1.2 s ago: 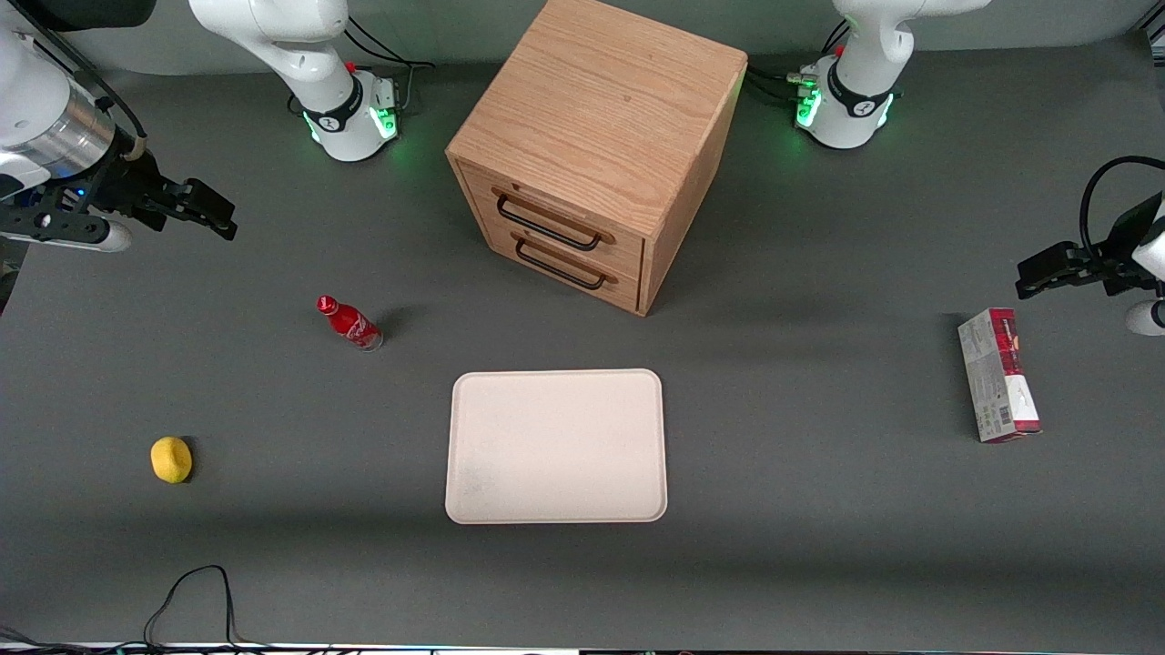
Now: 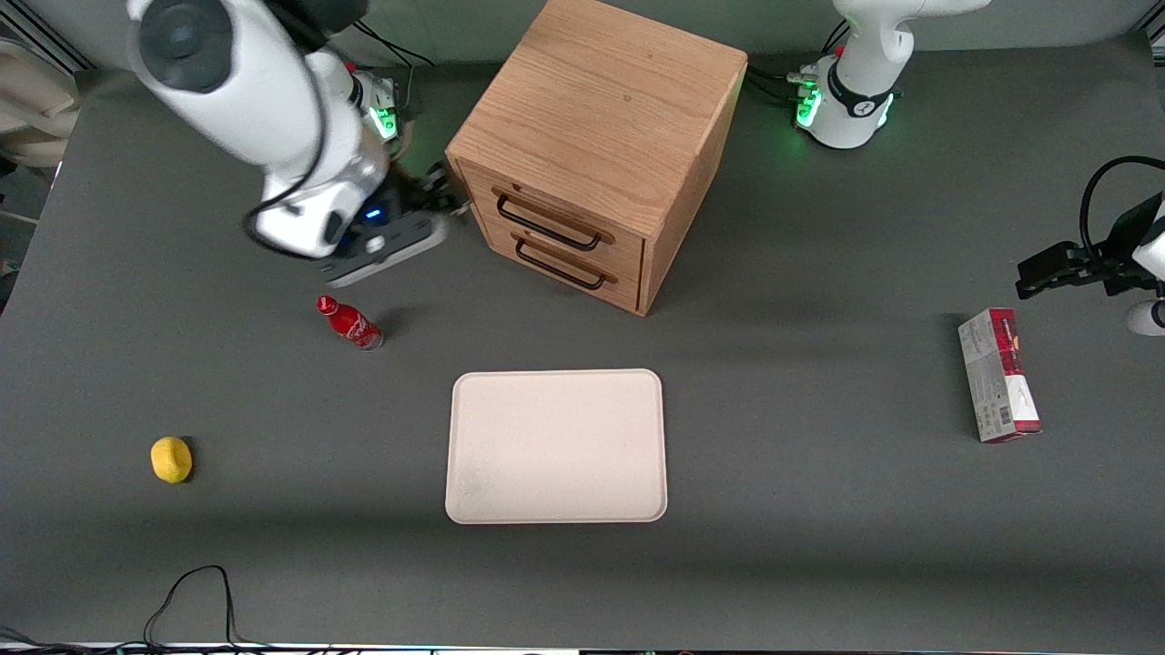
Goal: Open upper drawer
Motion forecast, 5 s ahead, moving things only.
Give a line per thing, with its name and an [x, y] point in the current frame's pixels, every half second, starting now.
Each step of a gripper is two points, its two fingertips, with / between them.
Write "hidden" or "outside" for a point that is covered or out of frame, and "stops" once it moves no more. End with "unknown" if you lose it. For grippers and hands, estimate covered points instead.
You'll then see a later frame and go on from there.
wooden upper drawer with black handle: [593, 151] [593, 151] [593, 151] [593, 151] [593, 151] [593, 151] [593, 152] [585, 167] [569, 192] [552, 221] [534, 254]
gripper: [396, 250]/[459, 222] [491, 214]/[538, 165] [520, 243]/[551, 190] [510, 259]/[534, 205] [511, 262]/[534, 208] [518, 276]/[541, 224] [519, 280]/[541, 228] [515, 301]/[537, 250] [498, 329]/[521, 277] [471, 359]/[498, 308] [432, 389]/[465, 340]

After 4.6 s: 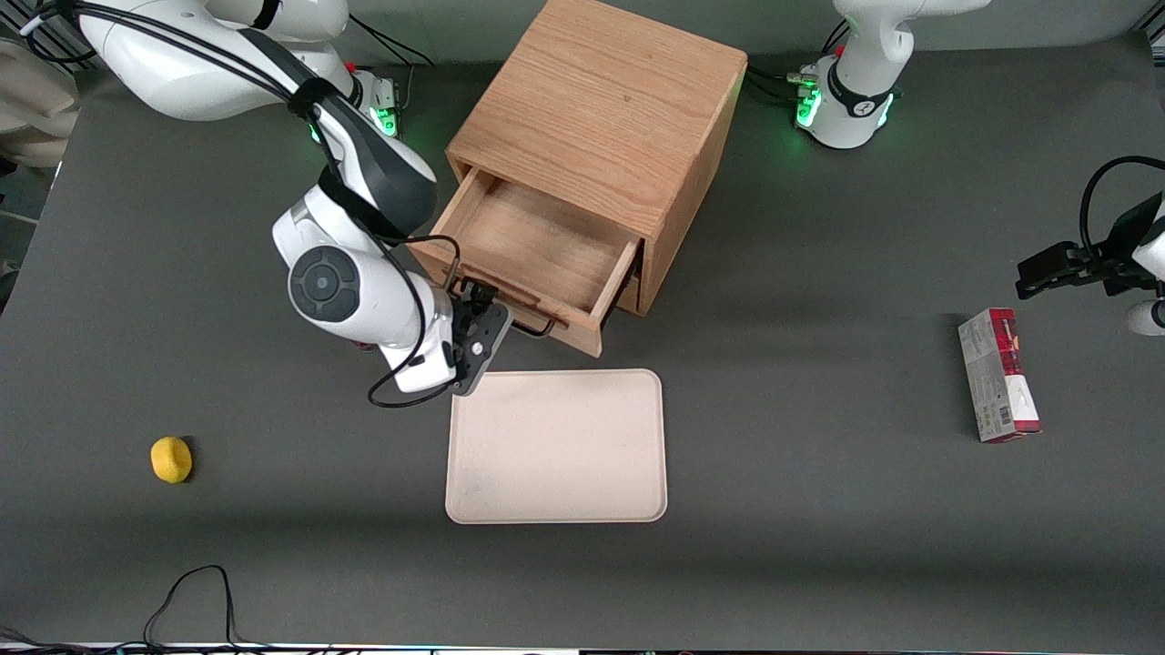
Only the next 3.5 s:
wooden upper drawer with black handle: [550, 226] [531, 259] [526, 268] stops
gripper: [465, 363]/[493, 313] [428, 392]/[461, 344] [414, 399]/[450, 349] [394, 414]/[433, 364] [212, 443]/[270, 397] [150, 309]/[216, 297] [137, 251]/[205, 247] [135, 255]/[202, 256]

